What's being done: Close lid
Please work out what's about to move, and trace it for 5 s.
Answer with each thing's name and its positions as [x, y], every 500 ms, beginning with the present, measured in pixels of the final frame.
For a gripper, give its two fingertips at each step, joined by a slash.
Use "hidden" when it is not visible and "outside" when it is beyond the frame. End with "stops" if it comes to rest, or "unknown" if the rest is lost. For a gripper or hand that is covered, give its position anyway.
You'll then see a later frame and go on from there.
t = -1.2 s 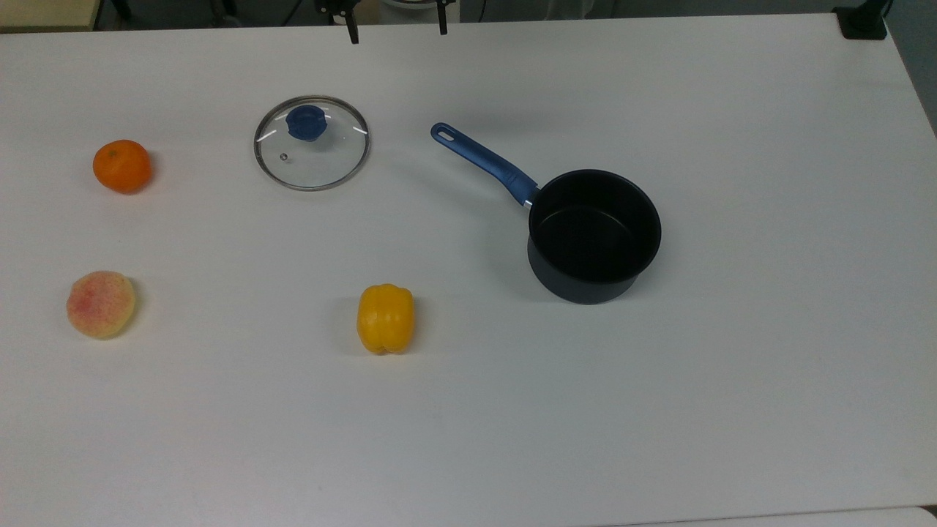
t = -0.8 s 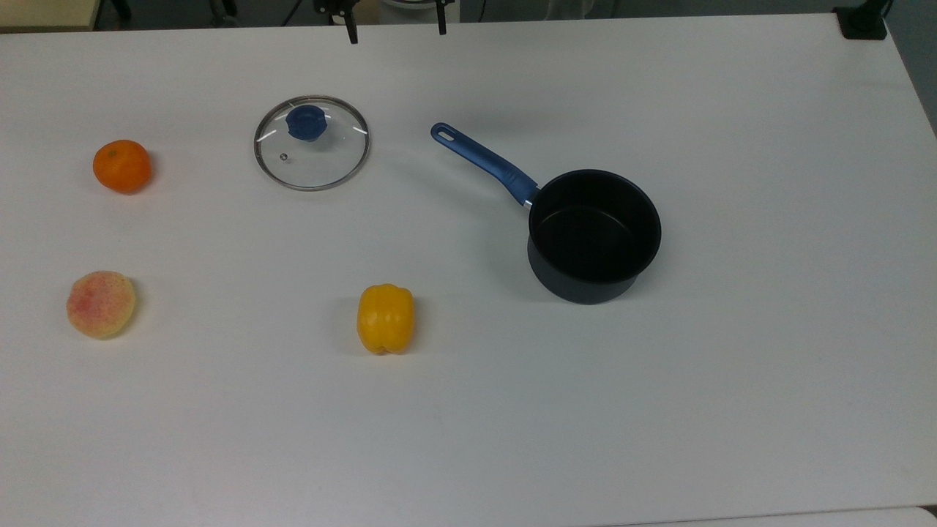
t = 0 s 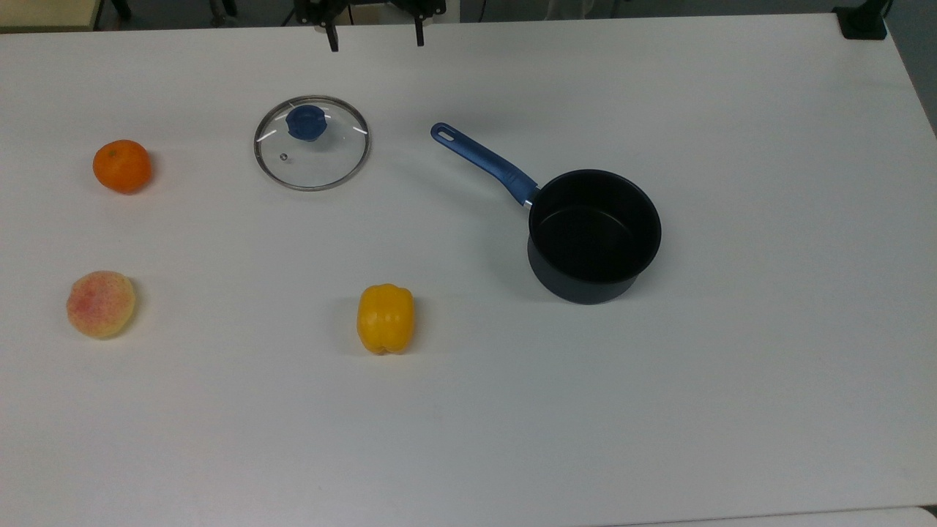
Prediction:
glass lid with blue knob: [312, 142] [312, 142] [312, 142] [312, 142] [312, 142] [312, 142] [303, 141] [305, 134] [364, 123] [488, 150] [570, 188]
black two-finger gripper: [334, 50]/[420, 45] [303, 90]/[380, 84] [290, 117]/[362, 110] [286, 129]/[354, 122] [273, 129]/[340, 124] [280, 132]/[330, 126] [273, 132]/[316, 126] [272, 123]/[318, 117] [326, 109]/[377, 99] [454, 140]/[503, 114] [550, 181]/[589, 151]

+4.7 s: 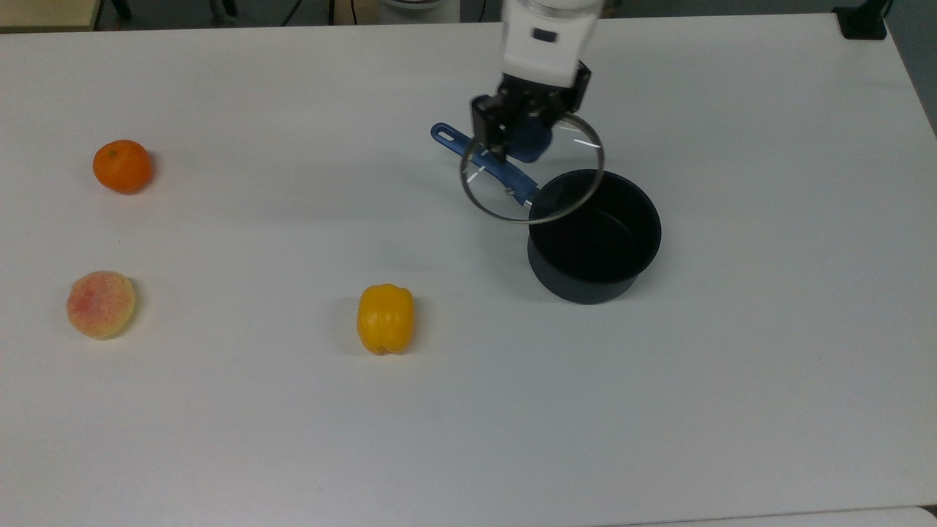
glass lid with blue knob: [531, 165] [597, 204] [612, 218] [608, 221] [606, 222] [603, 224] stops
black two-finger gripper: [501, 157]/[546, 127] [585, 198]/[618, 168] [600, 213]/[631, 180] [600, 217]/[631, 185] [599, 218]/[630, 186] [594, 219]/[626, 188] [586, 220]/[619, 189] [574, 208]/[621, 180] [537, 157]/[611, 142] outside outside

